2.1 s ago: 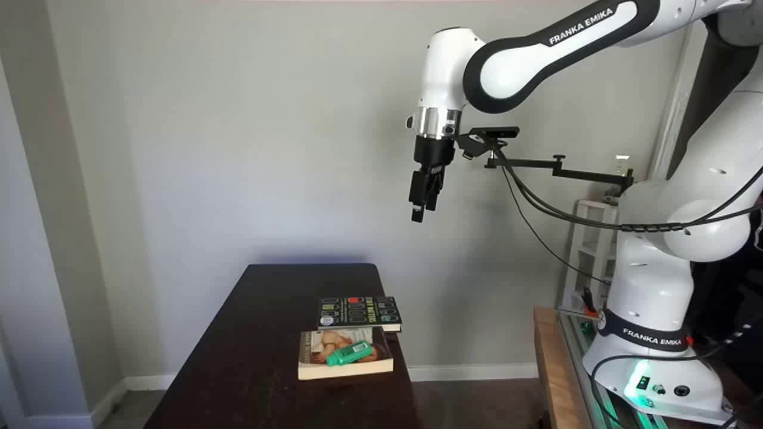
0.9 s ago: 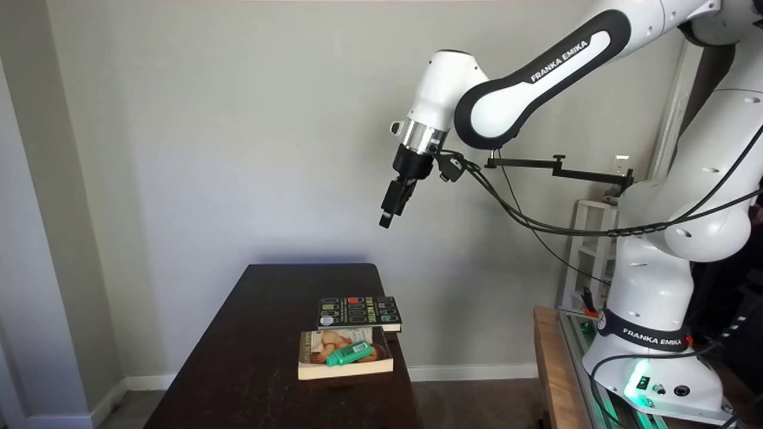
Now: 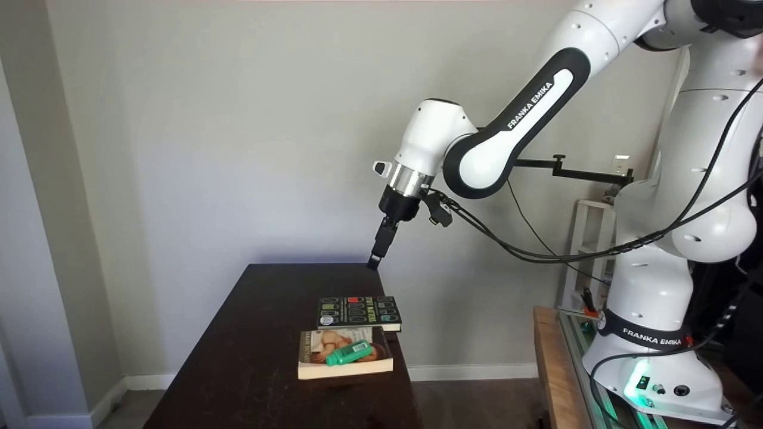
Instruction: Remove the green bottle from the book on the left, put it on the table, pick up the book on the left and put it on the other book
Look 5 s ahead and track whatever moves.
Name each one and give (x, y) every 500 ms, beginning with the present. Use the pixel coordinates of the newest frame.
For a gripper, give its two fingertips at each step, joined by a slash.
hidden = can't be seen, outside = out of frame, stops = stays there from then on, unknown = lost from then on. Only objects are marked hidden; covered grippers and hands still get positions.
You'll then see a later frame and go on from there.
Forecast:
green bottle: (351, 354) (351, 354) (351, 354) (351, 354) (351, 354) (351, 354) (351, 354) (353, 356) (356, 361) (360, 366) (364, 377)
gripper: (377, 251)/(371, 267) (377, 250)/(371, 267) (366, 265)/(359, 283) (360, 296)/(353, 316) (351, 307)/(342, 327) (344, 329)/(338, 342) (331, 344)/(331, 344) (337, 347)/(337, 347) (334, 366)/(334, 366) (341, 352)/(341, 352) (352, 367)/(352, 367)

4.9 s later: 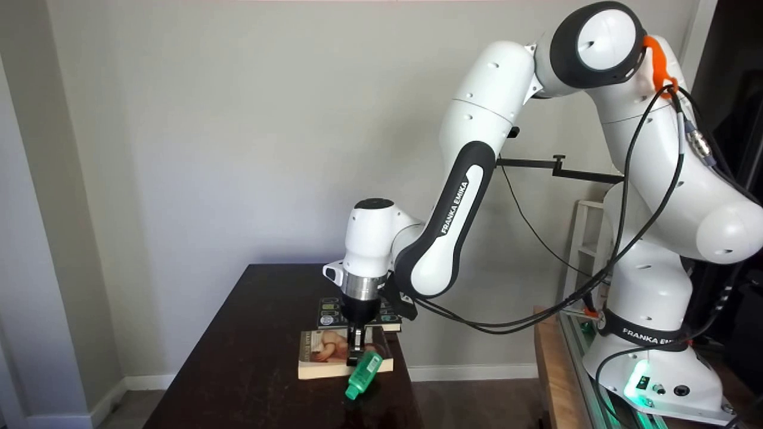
green bottle: (364, 374) (367, 392) stops
gripper: (351, 363)/(351, 363) (350, 358)/(351, 361) (347, 340)/(349, 360) (347, 331)/(353, 363) (350, 327)/(356, 359) (354, 330)/(359, 362) (355, 321)/(359, 352) (353, 329)/(358, 362) stops

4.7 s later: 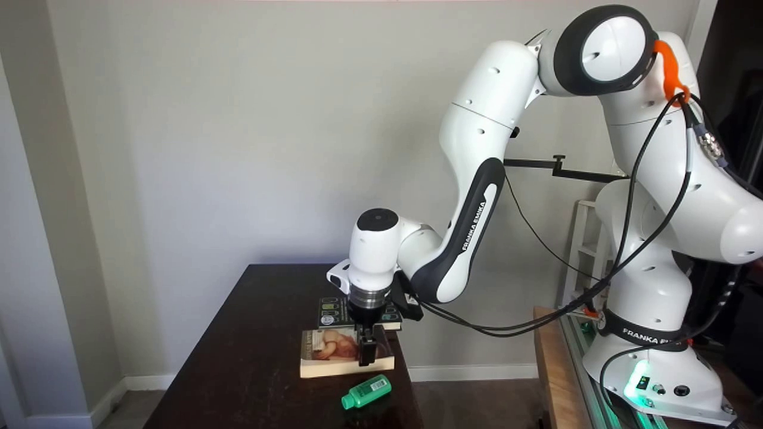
brown paperback book: (346, 353) (344, 350) (342, 347) (343, 344) (345, 338) stops
gripper: (358, 330)/(362, 362) (358, 326)/(361, 358) (356, 321)/(357, 353) (358, 316)/(359, 346) (360, 323)/(360, 339) (360, 327)/(360, 336) (359, 316)/(359, 341) (360, 311)/(362, 342) (364, 308)/(367, 338) (367, 310)/(373, 341) (371, 308)/(379, 339)

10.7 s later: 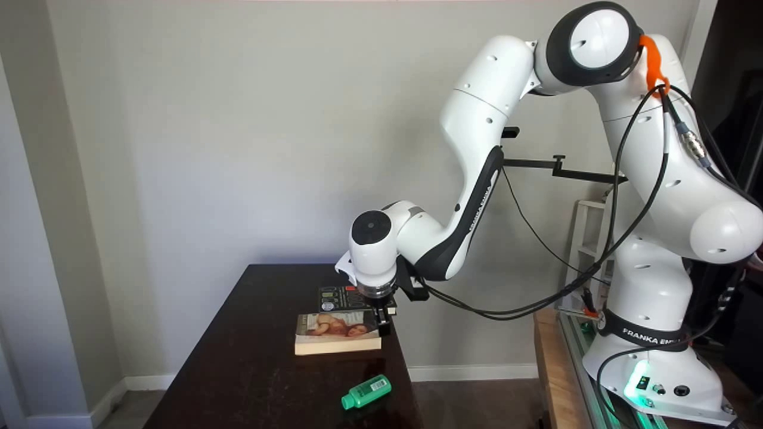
brown paperback book: (337, 332) (336, 332) (336, 332) (336, 332) (336, 332) (336, 332) (334, 330) (331, 327) (325, 315) (323, 303) (338, 290)
gripper: (375, 300)/(381, 330) (374, 299)/(380, 329) (373, 300)/(379, 331) (370, 299)/(375, 328) (364, 296)/(367, 325) (363, 299)/(365, 328) (359, 309)/(359, 322) (348, 312)/(348, 313) (340, 293)/(340, 293) (340, 275)/(340, 275) (357, 264)/(357, 264)

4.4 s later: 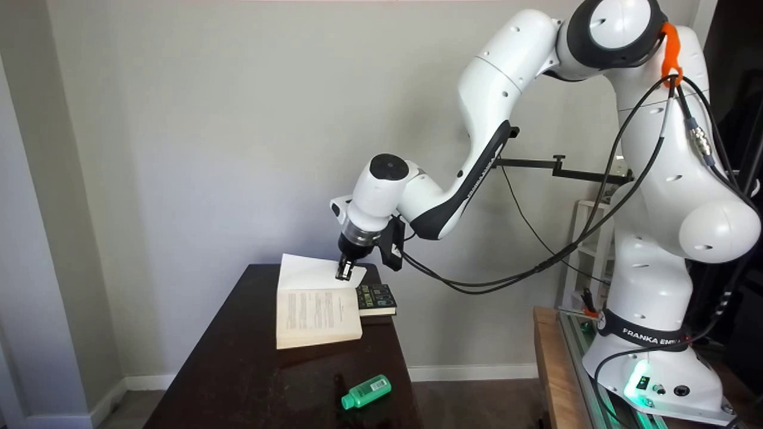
brown paperback book: (320, 305) (335, 292) (351, 282) (355, 280) (359, 277) (362, 275) (360, 274) (356, 281) stops
gripper: (339, 277)/(339, 277) (353, 266)/(353, 266) (368, 257)/(368, 257) (374, 253)/(374, 253) (376, 248)/(376, 249) (378, 244)/(377, 244) (375, 246)/(375, 247) (371, 256)/(371, 257) stops

